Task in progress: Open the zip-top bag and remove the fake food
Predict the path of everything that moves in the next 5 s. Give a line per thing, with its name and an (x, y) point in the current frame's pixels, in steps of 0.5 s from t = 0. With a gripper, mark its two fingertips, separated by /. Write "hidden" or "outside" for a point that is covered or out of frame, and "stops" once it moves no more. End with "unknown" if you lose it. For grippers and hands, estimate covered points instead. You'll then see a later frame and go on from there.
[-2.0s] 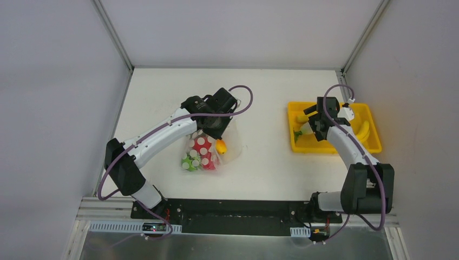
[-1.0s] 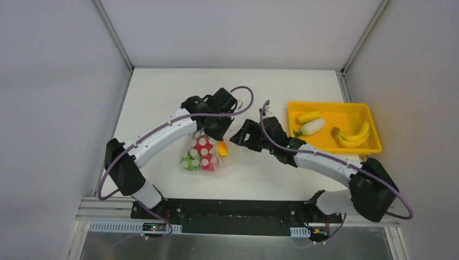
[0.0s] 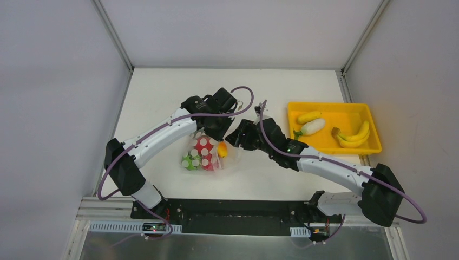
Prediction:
orange toy mango: (222, 149) (222, 148) (219, 144) (220, 143) (246, 139) (272, 135) (301, 137) (310, 139) stops
robot's right gripper: (227, 138)/(236, 139) (221, 148)/(230, 148) (216, 147)/(226, 147) (219, 150)/(228, 149) (227, 150)/(237, 150) (253, 147)/(264, 149) (306, 128)/(315, 137) (311, 130)/(318, 142) (303, 124)/(312, 139) (264, 128)/(273, 135) (230, 145)/(238, 149)

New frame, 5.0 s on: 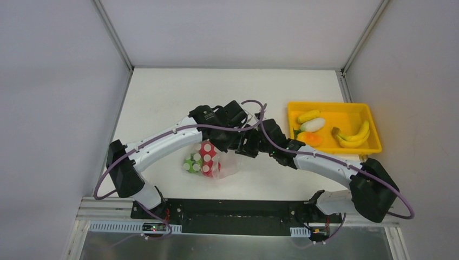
clear polka-dot zip-top bag: (211, 156) (207, 159) stops
red toy apple: (210, 168) (207, 172) (205, 171) (205, 170) (208, 169) (216, 168) (236, 164) (273, 145) (312, 125) (342, 115) (356, 117)
red toy tomato: (208, 152) (204, 155) (202, 155) (202, 154) hidden hidden (197, 152) stops
light green toy cabbage: (193, 164) (189, 167) (185, 169) (184, 169) stops
robot's left gripper: (223, 148)/(224, 148) (216, 152)/(217, 153) (194, 153)/(206, 157) (189, 163)/(191, 163) (194, 170)/(196, 171) (194, 170)/(196, 170) (192, 162)/(197, 163) (163, 145)/(184, 148) (154, 147)/(178, 151) stops
robot's right gripper: (227, 147)/(235, 150) (213, 163)/(223, 165) (210, 167)/(220, 169) (207, 168)/(217, 170) (202, 170)/(212, 171) (209, 169)/(219, 171) (235, 164)/(245, 166) (283, 131)/(293, 138) (331, 114)/(337, 124) (326, 105)/(336, 120) (275, 126)/(281, 134)

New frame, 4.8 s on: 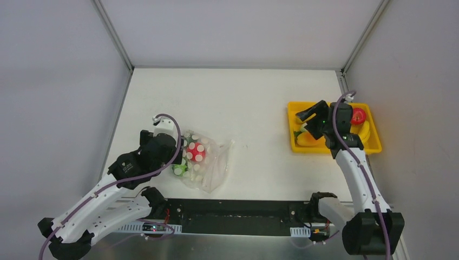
red toy apple: (358, 116) (352, 119) (349, 127) stops
red toy tomato: (196, 152) (196, 152) (196, 152) (199, 150) (202, 149) (203, 148) (206, 147) (209, 146) (210, 145) (227, 146) (253, 146)
robot's left gripper: (153, 145)/(177, 149) (162, 145)/(183, 148) (171, 142)/(187, 144) (179, 148)/(190, 150) (181, 149)/(193, 151) (180, 138)/(190, 139) (192, 144)/(197, 145) (195, 146)/(200, 147) (194, 147)/(199, 148) (193, 146)/(198, 148) (190, 142)/(197, 144)
robot's right gripper: (297, 114)/(305, 125) (246, 144)/(252, 149) (223, 158)/(228, 160) (218, 154)/(224, 157) (220, 159)/(227, 160) (214, 159)/(220, 160) (207, 152)/(218, 153) (206, 149)/(220, 149) (205, 148)/(217, 147) (217, 158)/(229, 157) (249, 149)/(263, 150)

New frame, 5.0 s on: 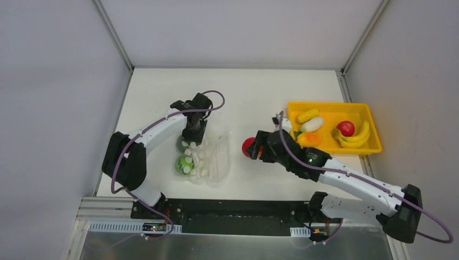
clear polka-dot zip-top bag: (204, 157) (204, 157) (204, 157) (204, 157) (204, 157) (204, 157) (205, 158) (204, 158) (207, 157) (210, 159) (212, 163)
red toy tomato: (250, 147) (315, 129) (330, 121) hidden (338, 116) stops
light green toy cabbage: (185, 164) (185, 164) (185, 164) (185, 164) (185, 164) (185, 165) (187, 166) (187, 165) (191, 165) (197, 164) (202, 165)
robot's left gripper: (190, 142)/(197, 144) (179, 133)/(197, 137) (175, 131)/(198, 136) (186, 136)/(207, 144) (201, 146)/(220, 154) (213, 151)/(218, 153) (216, 154)/(216, 154) (213, 153)/(213, 153) (213, 152)/(214, 152) (221, 144)/(222, 145) (199, 143)/(214, 150)
robot's right gripper: (249, 150)/(262, 151) (311, 124)/(323, 133) (331, 113)/(342, 127) (322, 106)/(334, 121) (269, 130)/(280, 139) (239, 147)/(249, 153) (225, 152)/(233, 157) (230, 148)/(238, 153) (220, 154)/(225, 156) (216, 155)/(221, 157) (216, 159)/(224, 163)

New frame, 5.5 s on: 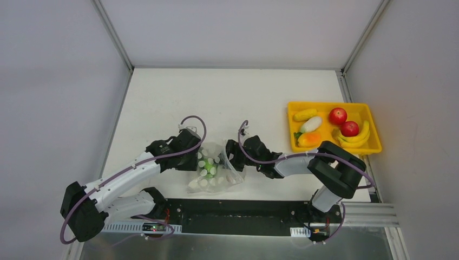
light green toy cabbage: (208, 167) (210, 162) (212, 158) (211, 159) (216, 161) (239, 157) (284, 143) (326, 132) (331, 140) hidden (331, 140)
robot's left gripper: (189, 166)/(196, 167) (199, 171)/(204, 171) (197, 169)/(202, 169) (199, 151)/(204, 151) (201, 155)/(206, 155) (197, 154)/(201, 155) (188, 143)/(201, 144) (158, 142)/(180, 144) (156, 144)/(178, 147) stops
robot's right gripper: (212, 162)/(222, 166) (209, 169)/(218, 172) (211, 160)/(223, 164) (211, 156)/(223, 161) (210, 156)/(221, 160) (223, 157)/(236, 160) (269, 134)/(285, 141) (321, 124)/(336, 136) (322, 123)/(338, 138) (293, 124)/(305, 136) (249, 147)/(257, 153)

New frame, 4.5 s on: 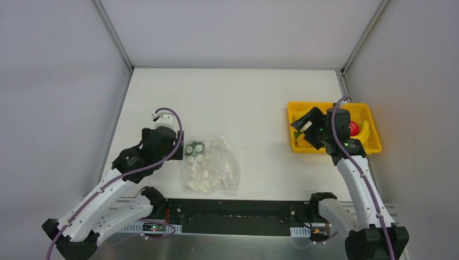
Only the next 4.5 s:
dark green toy avocado: (195, 149) (195, 149) (195, 149) (197, 151) (204, 154) (211, 156) (212, 157) (213, 158) (216, 163) (221, 163)
robot's left gripper: (156, 145)/(178, 147) (158, 146)/(180, 148) (165, 144)/(183, 142) (180, 146)/(194, 141) (198, 142)/(199, 142) (182, 144)/(193, 142) (192, 145)/(197, 145) (203, 149)/(206, 149) (207, 157)/(209, 157) (204, 159)/(207, 159)
robot's right gripper: (292, 124)/(304, 136) (249, 147)/(256, 153) (229, 154)/(234, 157) (221, 161)/(225, 164) (222, 162)/(226, 165) (223, 160)/(229, 164) (222, 161)/(229, 166) (219, 159)/(226, 163) (213, 157)/(221, 161) (218, 158)/(226, 162)

